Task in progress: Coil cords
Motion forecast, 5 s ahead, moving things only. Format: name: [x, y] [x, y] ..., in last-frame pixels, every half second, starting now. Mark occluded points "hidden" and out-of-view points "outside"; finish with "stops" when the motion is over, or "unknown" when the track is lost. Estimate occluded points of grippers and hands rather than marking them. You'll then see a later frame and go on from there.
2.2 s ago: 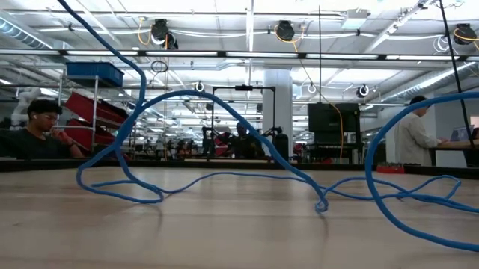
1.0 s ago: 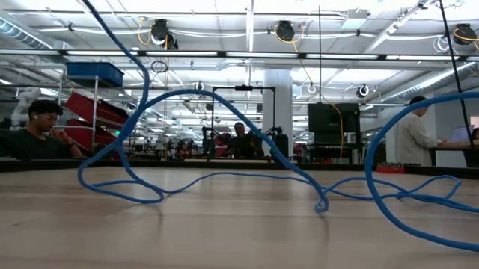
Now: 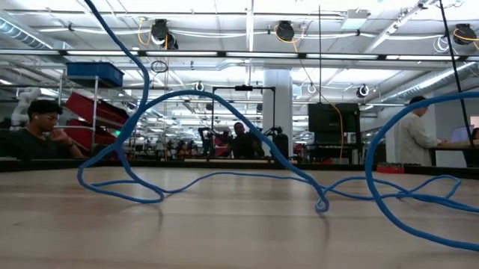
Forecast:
blue cord: [280, 169] [280, 169] [280, 169] [280, 169] [281, 167] [269, 166] [309, 166] [348, 166] [360, 170] [365, 176] [364, 177]

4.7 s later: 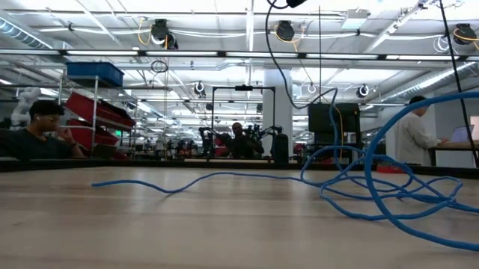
blue cord: [367, 178] [362, 177] [359, 175] [358, 173] [358, 173] [358, 173] [358, 173] [362, 175] [371, 169] stops

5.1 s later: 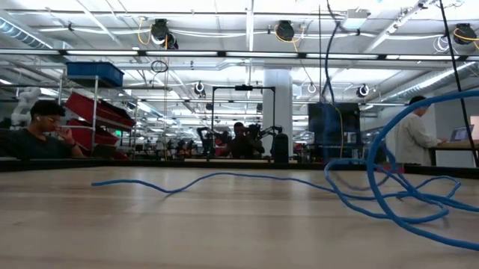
blue cord: [371, 169] [368, 169] [356, 171] [351, 171] [350, 170] [353, 168] [359, 162] [365, 152] [366, 165] [354, 172] [350, 174]

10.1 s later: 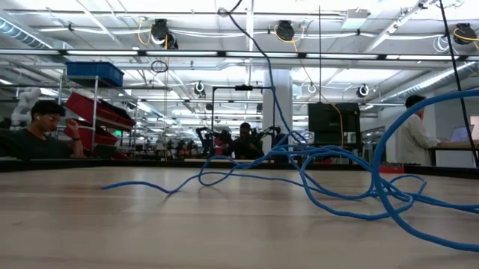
blue cord: [347, 171] [349, 172] [346, 170] [353, 165] [350, 170] [349, 172] [343, 178] [341, 176] [338, 173] stops

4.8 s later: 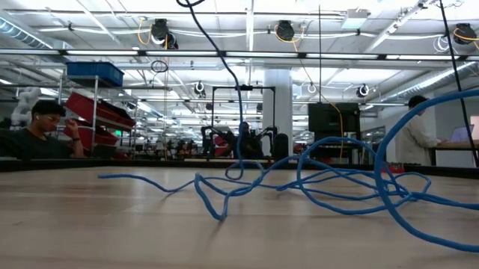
blue cord: [337, 172] [339, 173] [339, 173] [339, 173] [339, 173] [339, 172] [342, 171] [344, 165] stops

